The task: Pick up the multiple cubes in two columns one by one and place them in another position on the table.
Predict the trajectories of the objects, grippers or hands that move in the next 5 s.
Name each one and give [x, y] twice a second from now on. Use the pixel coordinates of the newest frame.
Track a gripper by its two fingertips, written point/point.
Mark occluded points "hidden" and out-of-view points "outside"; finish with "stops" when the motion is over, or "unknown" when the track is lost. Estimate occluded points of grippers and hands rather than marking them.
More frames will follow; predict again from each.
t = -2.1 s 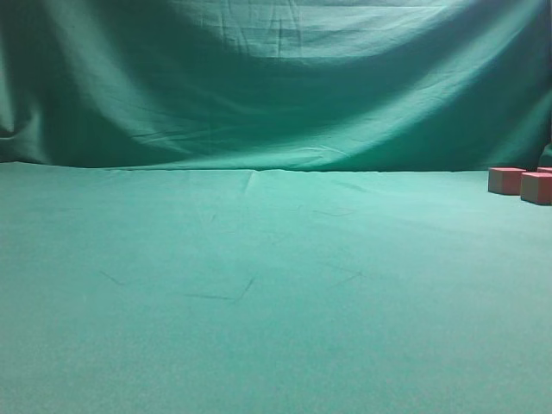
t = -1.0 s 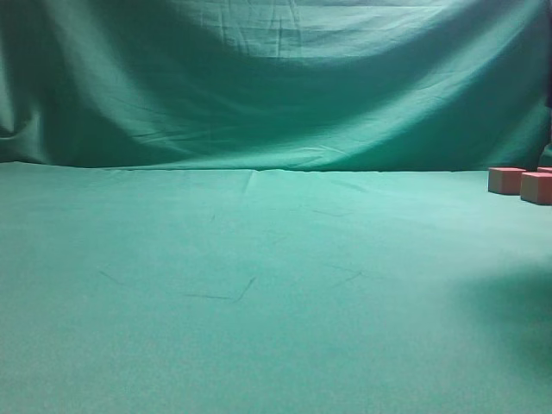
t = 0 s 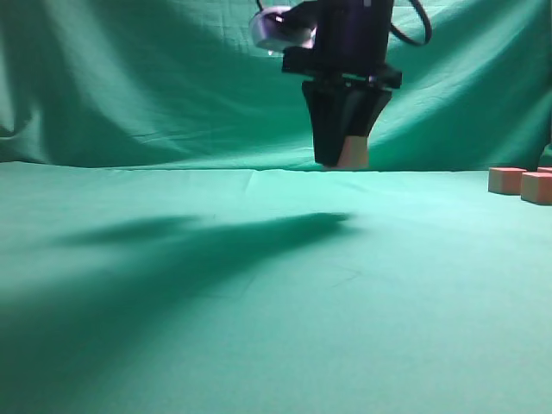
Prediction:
pink cube: [347, 153] [349, 179] [337, 194] stops
black robot gripper: [326, 164]/[357, 160] [330, 191]/[359, 188] [318, 205]/[347, 201] [315, 205]/[345, 202] [308, 205]/[349, 201] [291, 138]/[337, 135] outside outside outside outside outside

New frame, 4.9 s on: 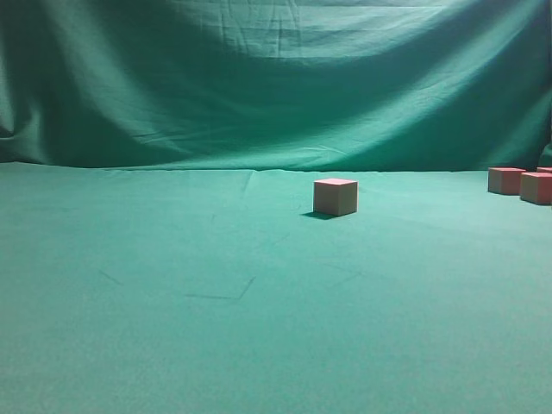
pink cube: hidden hidden hidden hidden hidden [367, 36] [305, 108] [284, 145] [280, 172] [289, 175] [287, 183]
black robot gripper: outside outside outside outside outside [348, 49]/[376, 47] [290, 121]/[314, 118] [271, 157]/[291, 153] [268, 184]/[286, 180] [278, 188]/[296, 183] [275, 195]/[294, 191]

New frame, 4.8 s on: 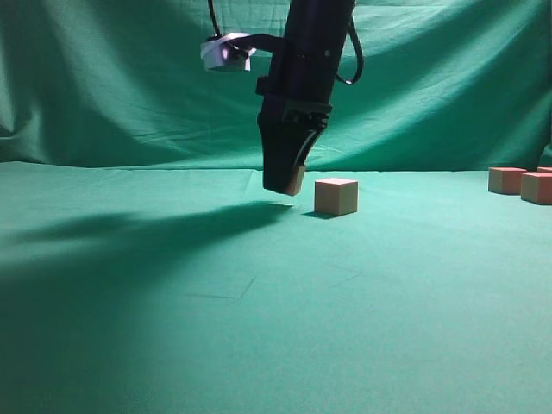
pink cube: [285, 179] [288, 188] [294, 189] [291, 191] stops
black robot gripper: [274, 191]/[292, 186] [276, 200]/[295, 195] [283, 200]/[301, 196] [281, 204]/[298, 200] [278, 207]/[297, 202] [251, 151]/[281, 148] [246, 51]/[286, 56] outside outside outside outside

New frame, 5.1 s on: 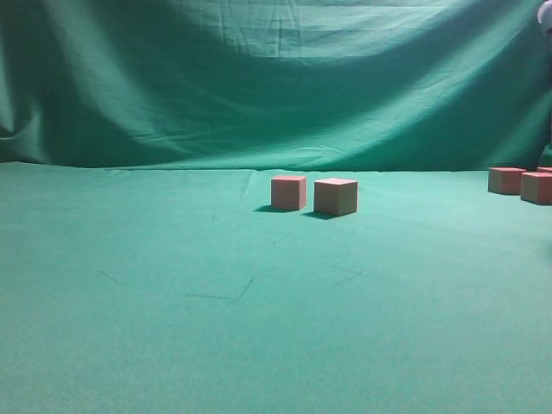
pink cube: hidden hidden hidden hidden hidden [538, 79] [419, 12] [292, 20] [253, 83] [225, 151] [224, 168]
black robot gripper: outside outside outside outside outside [521, 92]/[550, 89] outside [253, 34]/[291, 32] [230, 93]/[268, 92] [204, 161]/[242, 160] [204, 178]/[240, 176]

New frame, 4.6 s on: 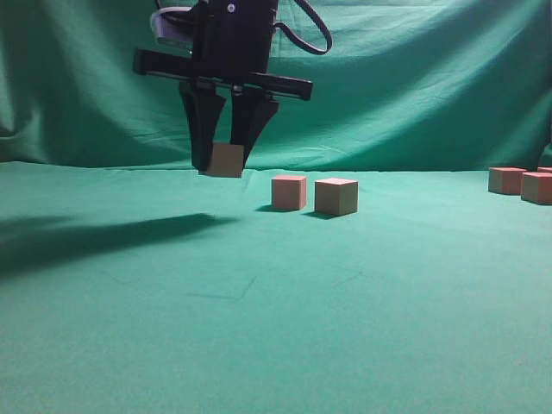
pink cube: [222, 160] [224, 169] [226, 179] [228, 185] [230, 190] stops
black robot gripper: [201, 169]/[239, 168] [204, 179]/[241, 178] [207, 188]/[242, 187] [208, 195]/[246, 193] [207, 199]/[252, 196] [204, 191]/[254, 189] [192, 138]/[245, 140] outside outside outside outside

